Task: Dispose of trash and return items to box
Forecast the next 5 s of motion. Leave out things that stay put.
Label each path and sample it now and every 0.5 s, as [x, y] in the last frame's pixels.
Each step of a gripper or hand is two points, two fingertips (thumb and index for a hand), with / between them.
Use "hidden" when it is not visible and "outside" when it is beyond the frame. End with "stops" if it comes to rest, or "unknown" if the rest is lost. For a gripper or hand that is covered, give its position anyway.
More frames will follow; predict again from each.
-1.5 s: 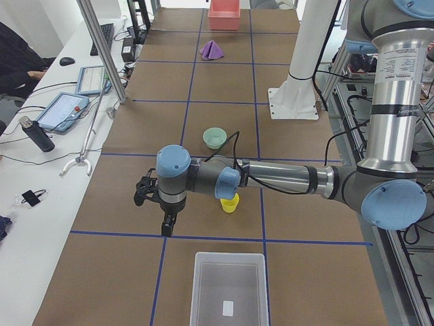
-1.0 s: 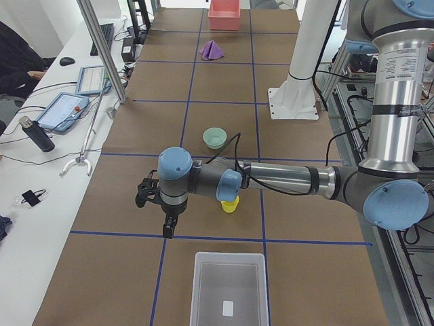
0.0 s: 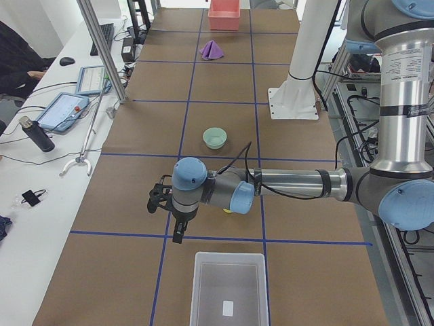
yellow cup: [230, 202] [230, 202] [230, 202] [230, 202] [230, 202] [230, 202] [230, 202] [230, 200] [230, 191] [227, 212] [224, 233]
person's hand: [42, 72]/[46, 75] [42, 72]/[46, 75] [42, 72]/[46, 75] [42, 72]/[46, 75] [42, 72]/[46, 75] [42, 72]/[46, 75] [42, 72]/[46, 75] [42, 72]/[46, 74] [43, 70]/[47, 72] [45, 68]/[49, 70] [47, 66]/[51, 67]
robot's left gripper: [178, 238]/[185, 214] [172, 231]/[180, 208] [177, 222]/[180, 199] [195, 205]/[195, 185] [218, 214]/[219, 194] [227, 216]/[228, 197] [229, 215]/[229, 197] [229, 208]/[229, 205] [230, 192]/[230, 192] [226, 200]/[226, 199] [221, 224]/[221, 224]

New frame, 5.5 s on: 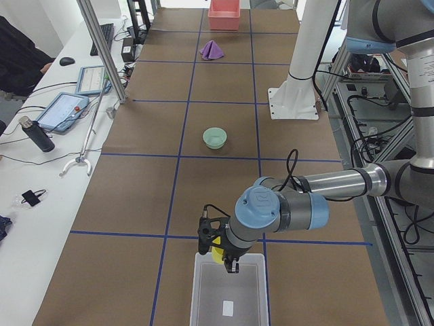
yellow cup: [221, 253] hidden hidden hidden hidden [239, 321] stops
robot's left gripper: [225, 259]/[225, 258] [228, 296]/[228, 296] [236, 318]/[236, 317] [240, 325]/[240, 325] outside outside/[231, 309] [183, 276]/[183, 244] [175, 220]/[172, 194] [176, 202]/[172, 179] [178, 196]/[175, 174] [181, 194]/[178, 173]
robot's right gripper: [207, 3]/outside [206, 3]/outside [206, 3]/outside [206, 3]/outside [206, 3]/outside [206, 3]/outside [207, 3]/outside [205, 17]/[206, 11] [205, 33]/[206, 27] [209, 43]/[210, 38] [212, 50]/[213, 44]

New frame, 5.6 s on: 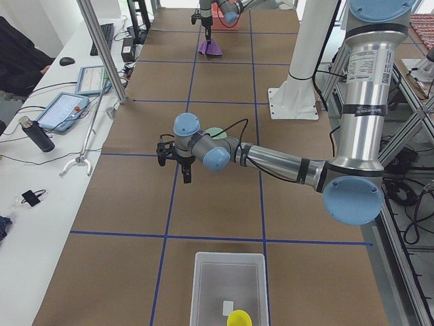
pale green bowl: [215, 138] [215, 138] [215, 138] [215, 138] [214, 134] [211, 126] [209, 118] [197, 120] [181, 126] [170, 143] [175, 185]
purple cloth: [210, 48] [204, 37] [199, 28] [198, 26] [199, 21] [201, 14] [203, 7] [211, 5] [220, 4] [226, 5] [226, 11]
robot's left gripper: [186, 182]/[184, 163] [196, 157]/[194, 141] [208, 149]/[206, 134] [215, 152]/[214, 138] [217, 147]/[217, 142] [219, 138]/[219, 137] [215, 128]/[215, 127] [199, 125]/[199, 124] [181, 136]/[181, 136] [167, 150]/[167, 149] [171, 193]/[171, 192]
robot's right gripper: [210, 46]/[210, 45] [203, 34]/[203, 34] [200, 25]/[200, 24] [200, 22]/[200, 22] [200, 21]/[200, 21] [201, 20]/[201, 19] [204, 6]/[204, 6] outside outside outside outside

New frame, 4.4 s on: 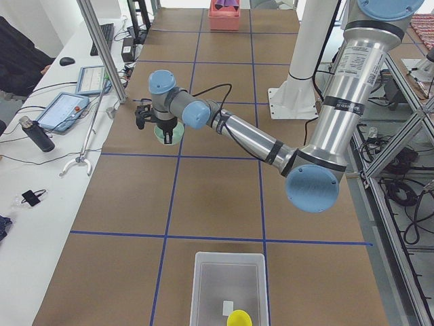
pale green bowl: [169, 131] [174, 173] [180, 214] [197, 237] [214, 260] [225, 277] [226, 283] [227, 289] stops
purple cloth: [227, 3] [226, 9] [225, 14] stops
robot's left gripper: [170, 143]/[170, 143] [169, 179]/[169, 178] [180, 231]/[180, 231] [213, 269]/[213, 269] [225, 288]/[225, 287] [229, 299]/[229, 298] [230, 300]/[229, 299] [230, 299]/[230, 298] [224, 310]/[222, 284] [195, 282]/[195, 251] [172, 227]/[178, 201]
robot's right gripper: outside outside outside [212, 4]/[214, 0] stops

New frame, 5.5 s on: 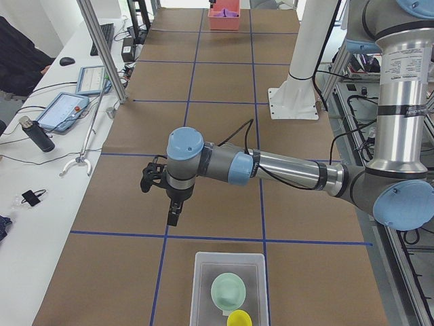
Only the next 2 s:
robot's left gripper: [173, 224]/[180, 200] [181, 233]/[187, 209] [181, 234]/[187, 210] [182, 235]/[187, 211] [182, 237]/[187, 213]

